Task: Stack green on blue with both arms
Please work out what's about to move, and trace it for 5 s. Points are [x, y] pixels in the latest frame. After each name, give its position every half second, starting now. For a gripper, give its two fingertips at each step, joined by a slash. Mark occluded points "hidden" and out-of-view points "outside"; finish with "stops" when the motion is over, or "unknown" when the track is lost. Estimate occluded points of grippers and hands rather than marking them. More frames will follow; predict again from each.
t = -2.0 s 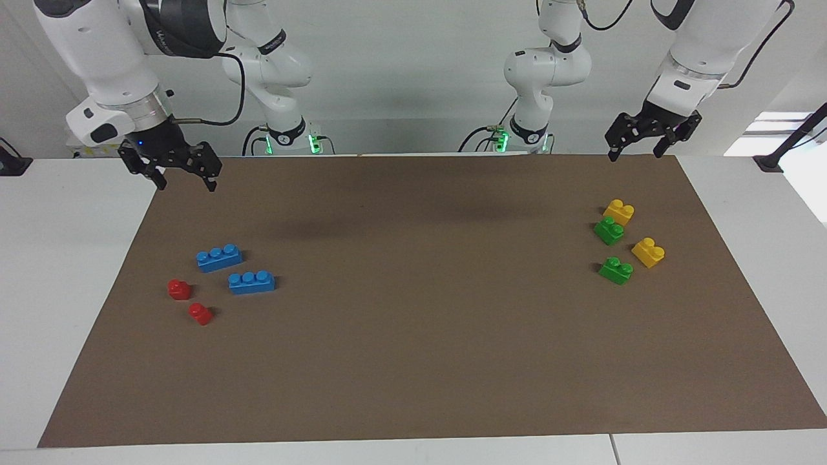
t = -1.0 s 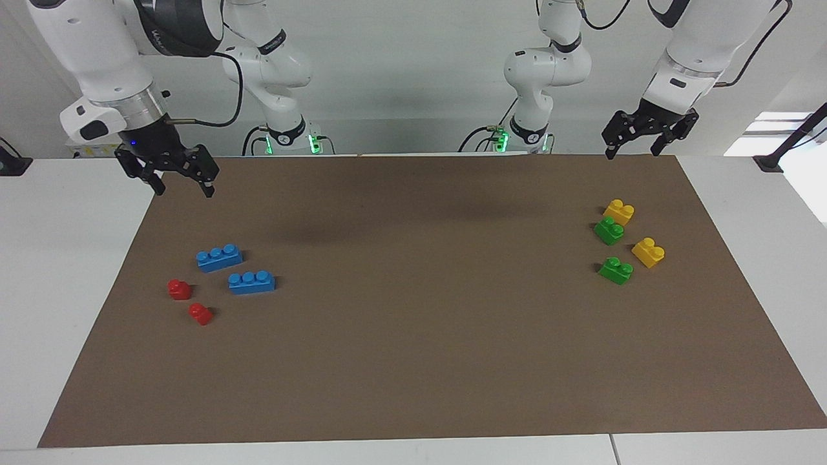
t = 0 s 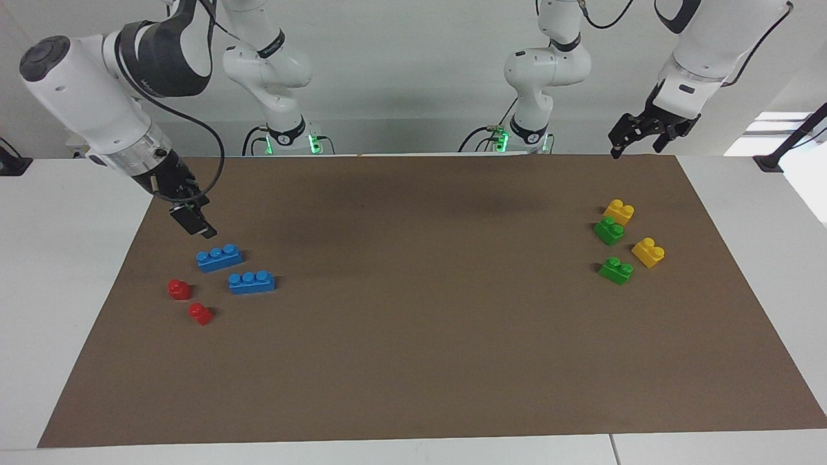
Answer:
long blue brick: [252, 282] [252, 282] [252, 282] [252, 282] [252, 282] [252, 282] [252, 282] [252, 282] [255, 278] [286, 287] [362, 282]
robot's left gripper: [618, 155]/[657, 148] [618, 165]/[651, 152] [616, 181]/[640, 162] [620, 209]/[638, 187] [625, 237]/[639, 214] [627, 254]/[636, 229] [623, 263]/[630, 237] [623, 272]/[629, 246] [623, 280]/[628, 254] [621, 283]/[626, 257] [620, 284]/[624, 260]
robot's right gripper: [205, 205]/[212, 235] [213, 226]/[211, 259] [216, 244]/[213, 279] [226, 255]/[225, 289] [235, 262]/[234, 295] [241, 263]/[241, 295] [243, 265]/[244, 297] [240, 269]/[239, 295] [244, 278]/[244, 289] [271, 287]/[271, 299] [350, 282]/[350, 294]

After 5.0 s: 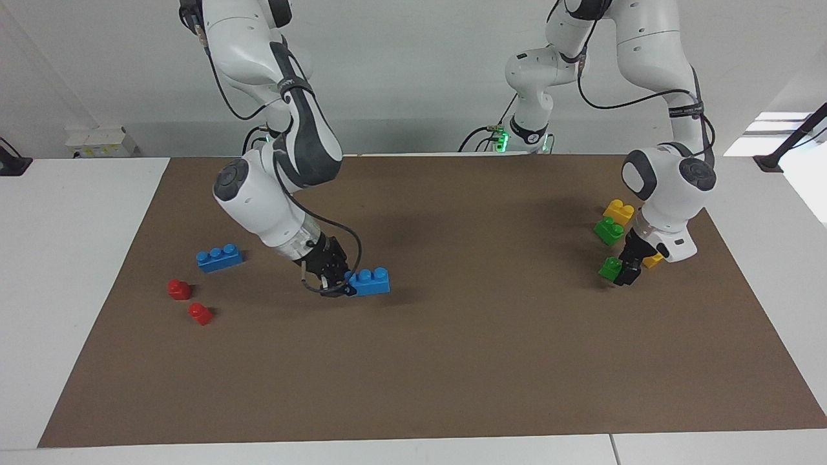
long blue brick: [368, 282] [401, 274] [409, 279] [413, 281] stops
green brick: [614, 269] [614, 266] [603, 271] [520, 258] [461, 241] [443, 239] [434, 249] [427, 262] [424, 265] stops
robot's left gripper: [620, 284]/[624, 261] [620, 279]/[622, 270] [610, 284]/[611, 274] [528, 273]/[528, 262] [464, 251]/[463, 241] [454, 249]/[452, 239] [441, 257]/[439, 247] [437, 274]/[434, 263] [433, 276]/[430, 266] stops
robot's right gripper: [354, 281]/[354, 293] [388, 273]/[388, 285] [396, 277]/[396, 288] [401, 279]/[400, 290] stops

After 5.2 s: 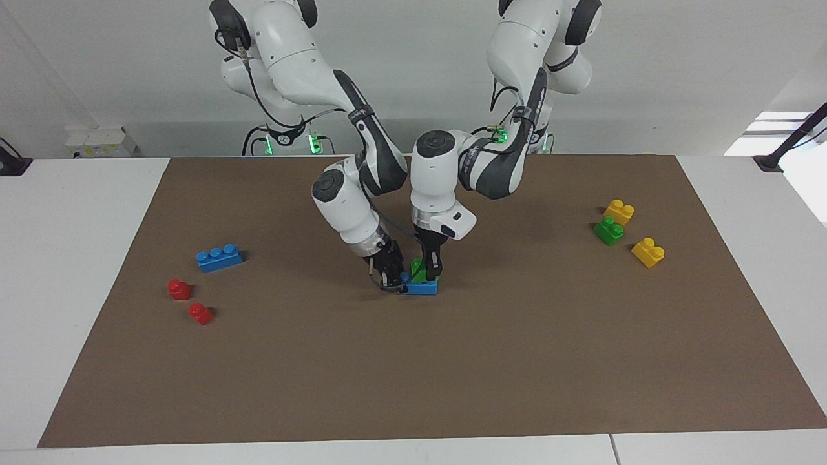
robot's left gripper: [431, 281]/[429, 271] [432, 283]/[429, 273] [439, 291]/[436, 274] [441, 295]/[436, 268] [455, 287]/[450, 260] [469, 277]/[466, 249] [493, 275]/[493, 246] [538, 263]/[547, 233] [576, 252]/[597, 228] [600, 232]/[633, 217] [607, 203]/[647, 196]
robot's right gripper: [406, 281]/[405, 292] [406, 281]/[405, 292] [406, 281]/[405, 292] [406, 281]/[405, 292] [398, 277]/[395, 301] [379, 275]/[377, 304] [311, 262]/[324, 287] [225, 220]/[254, 234] [178, 176]/[220, 181] [166, 161]/[210, 166] [158, 171]/[203, 175]

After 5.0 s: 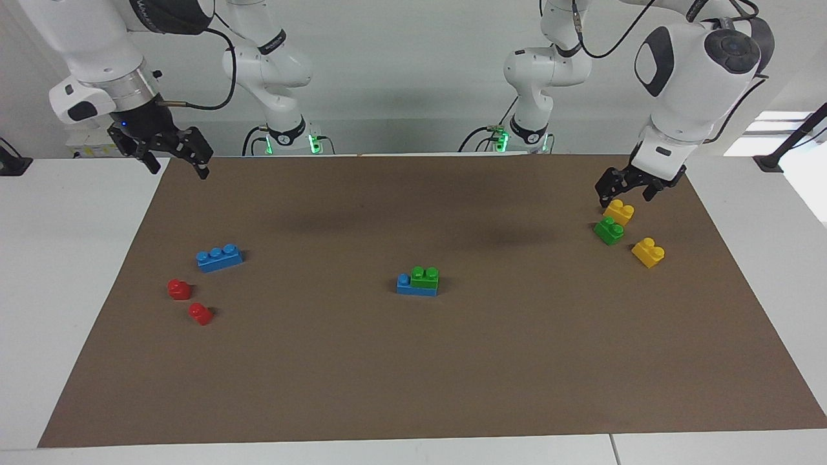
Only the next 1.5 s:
robot's left gripper: [607, 204]/[646, 198] [601, 191]/[641, 187] [610, 187]/[650, 184] [614, 182]/[655, 179]

